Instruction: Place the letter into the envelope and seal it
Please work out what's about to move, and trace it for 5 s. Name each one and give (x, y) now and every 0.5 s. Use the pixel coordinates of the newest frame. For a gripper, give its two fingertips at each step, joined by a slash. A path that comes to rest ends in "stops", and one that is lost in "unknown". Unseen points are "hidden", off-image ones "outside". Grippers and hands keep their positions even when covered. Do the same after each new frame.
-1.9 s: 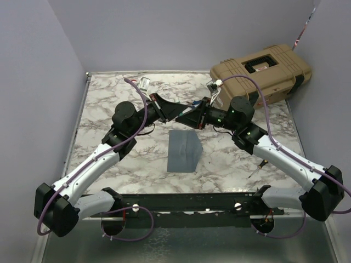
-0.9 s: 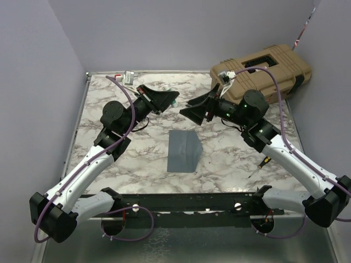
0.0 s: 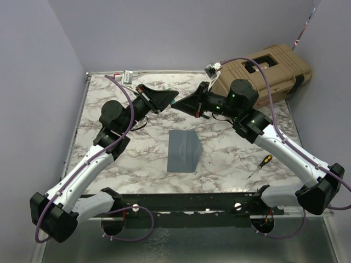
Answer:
green and white glue stick: (170, 96) (169, 88) (165, 78) (164, 75) (162, 75) (160, 77) (161, 81) (162, 83) (165, 83) stops
robot's left gripper: (177, 92)/(178, 92) (176, 83)/(177, 83) (172, 70)/(172, 70) (170, 68)/(170, 67) (169, 69)/(169, 69) (167, 70)/(167, 70) (167, 76)/(167, 76) (167, 76)/(167, 77) (172, 77)/(172, 77) stops
robot's right gripper: (173, 104)/(174, 104) (179, 94)/(179, 94) (186, 76)/(187, 73) (166, 91)/(174, 82) (166, 86)/(168, 84) (165, 86)/(166, 85) (168, 90)/(167, 91) (176, 84)/(175, 84) (178, 98)/(188, 84) (167, 97)/(174, 84) (168, 93)/(172, 87)

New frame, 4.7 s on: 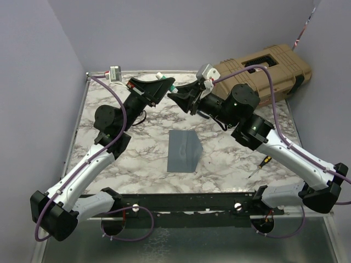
green and white glue stick: (167, 83) (166, 86) (165, 88) (164, 90) (162, 89) (159, 87) (158, 86) (158, 85) (158, 83) (161, 83) (166, 88)
robot's left gripper: (173, 78)/(173, 78) (173, 78)/(174, 78) (172, 80)/(172, 80) (171, 83)/(171, 84) (169, 83)/(169, 84) (165, 80)/(165, 81) (165, 79)/(165, 79) (165, 79)/(164, 78) (163, 78)/(161, 76) (163, 80)/(161, 73) (171, 84)/(171, 82)
robot's right gripper: (169, 92)/(172, 88) (168, 92)/(172, 87) (169, 94)/(170, 93) (166, 100)/(166, 100) (166, 97)/(165, 98) (179, 95)/(183, 84) (173, 94)/(184, 75) (163, 94)/(170, 81) (162, 83)/(163, 82) (169, 86)/(169, 85) (171, 90)/(172, 89)

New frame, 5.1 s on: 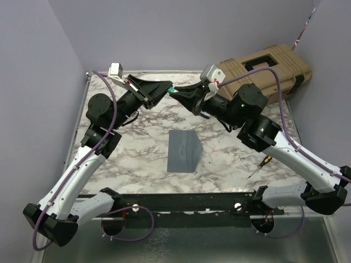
green and white glue stick: (167, 88) (169, 90) (170, 90) (170, 90) (170, 88) (170, 85) (170, 84) (170, 80) hidden hidden hidden
robot's left gripper: (172, 84)/(172, 83) (172, 87)/(171, 83) (170, 88)/(170, 87) (171, 87)/(170, 85) (170, 85)/(169, 83) (170, 83)/(168, 81) (169, 81)/(167, 80) (173, 87)/(162, 76) (168, 107)/(171, 97) (168, 145)/(169, 144) (171, 148)/(171, 148)
robot's right gripper: (172, 91)/(172, 90) (176, 91)/(177, 90) (176, 94)/(176, 93) (169, 100)/(178, 84) (164, 94)/(171, 82) (162, 85)/(165, 80) (162, 83)/(165, 78) (162, 81)/(165, 76) (176, 85)/(179, 83) (181, 139)/(184, 138) (181, 148)/(184, 147)

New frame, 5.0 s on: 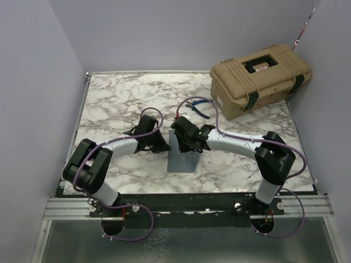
robot's left gripper: (171, 148)/(171, 148) (174, 150)/(174, 150) (175, 150)/(175, 150) (175, 150)/(175, 150) (175, 142)/(175, 142) (175, 138)/(175, 138) stops
robot's right gripper: (181, 148)/(184, 147) (180, 146)/(183, 145) (184, 148)/(187, 147) (185, 144)/(188, 143) (184, 144)/(187, 143) (184, 145)/(187, 144) (185, 149)/(187, 148) (183, 143)/(186, 142) (181, 140)/(184, 139) (184, 147)/(187, 146) (183, 141)/(186, 140)

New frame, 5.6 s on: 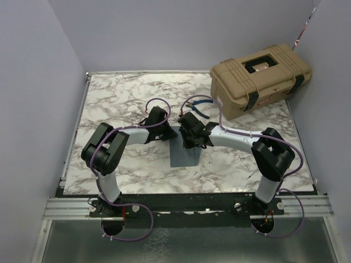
robot's left gripper: (176, 135)/(176, 135) (176, 135)/(176, 135) (176, 135)/(176, 135) (177, 135)/(177, 135) (177, 135)/(177, 135) (177, 135)/(177, 135) (177, 135)/(177, 135) (177, 134)/(177, 134) (177, 134)/(177, 134) (177, 138)/(182, 135) (163, 143)/(176, 136)
robot's right gripper: (185, 146)/(188, 145) (184, 141)/(187, 140) (183, 143)/(186, 142) (183, 149)/(186, 147) (184, 140)/(186, 138) (180, 145)/(182, 144) (179, 147)/(182, 146) (184, 138)/(187, 137) (181, 130)/(184, 130) (205, 130)/(208, 130) (208, 139)/(210, 141)

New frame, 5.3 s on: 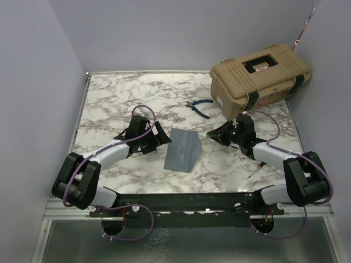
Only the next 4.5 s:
grey-blue envelope: (183, 150) (183, 150) (183, 150) (183, 150) (182, 150) (181, 149) (181, 148) (180, 147) (179, 145) (178, 144)
green and white glue stick: (213, 136) (211, 131) (213, 128) (216, 125) (216, 123) (216, 121) (217, 120) hidden hidden (218, 120)
robot's left gripper: (157, 148)/(171, 141) (156, 151)/(169, 144) (157, 150)/(170, 143) (160, 149)/(169, 145) (171, 154)/(173, 153) (174, 156)/(174, 156) (174, 155)/(174, 155) (175, 155)/(175, 155) (179, 145)/(179, 145) (184, 135)/(184, 135)
robot's right gripper: (209, 134)/(210, 136) (208, 129)/(209, 131) (208, 124)/(211, 130) (215, 131)/(215, 131) (205, 153)/(205, 153) (192, 149)/(192, 149) (187, 144)/(187, 144) stops

